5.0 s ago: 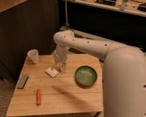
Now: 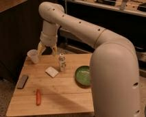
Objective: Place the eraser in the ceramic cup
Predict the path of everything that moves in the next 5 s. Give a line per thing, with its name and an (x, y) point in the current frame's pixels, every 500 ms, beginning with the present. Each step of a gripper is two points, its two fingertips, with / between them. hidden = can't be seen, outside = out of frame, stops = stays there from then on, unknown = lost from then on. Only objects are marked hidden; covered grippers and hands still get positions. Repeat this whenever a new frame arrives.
robot's right gripper: (53, 57)/(39, 59) (51, 56)/(37, 58) (46, 56)/(30, 59) (35, 57)/(19, 59) (32, 63)/(18, 66) (32, 67)/(18, 71) (32, 70)/(18, 74) (33, 76)/(19, 81) (29, 81)/(15, 87) (29, 81)/(16, 86) (29, 78)/(14, 82)

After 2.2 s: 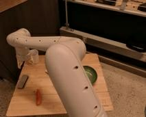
robot's right gripper: (32, 65)/(19, 69) (32, 68)/(19, 72) (31, 72)/(18, 77) (32, 79)/(18, 84) (28, 82)/(15, 87) (29, 79)/(18, 84) (30, 77)/(12, 81) (29, 78)/(12, 79) (28, 77)/(11, 79) (28, 78)/(11, 79) (28, 79)/(12, 80)

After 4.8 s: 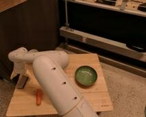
grey eraser: (23, 82) (23, 82) (22, 82) (22, 82) (22, 82) (21, 82) (21, 82) (19, 82) stops
robot's right gripper: (28, 78)/(11, 80) (28, 79)/(11, 81) (28, 80)/(11, 81) (28, 80)/(12, 81) (28, 80)/(12, 82) (29, 80)/(12, 82) (26, 80)/(14, 82) (21, 80)/(15, 81) (24, 79)/(10, 82) (22, 78)/(7, 82) (21, 79)/(6, 84)

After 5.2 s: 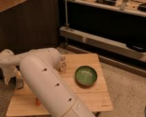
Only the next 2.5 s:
robot's right gripper: (20, 80)/(5, 85) (21, 80)/(6, 87) (22, 80)/(8, 86) (22, 80)/(8, 85) (21, 81)/(11, 85) (17, 83)/(16, 83)

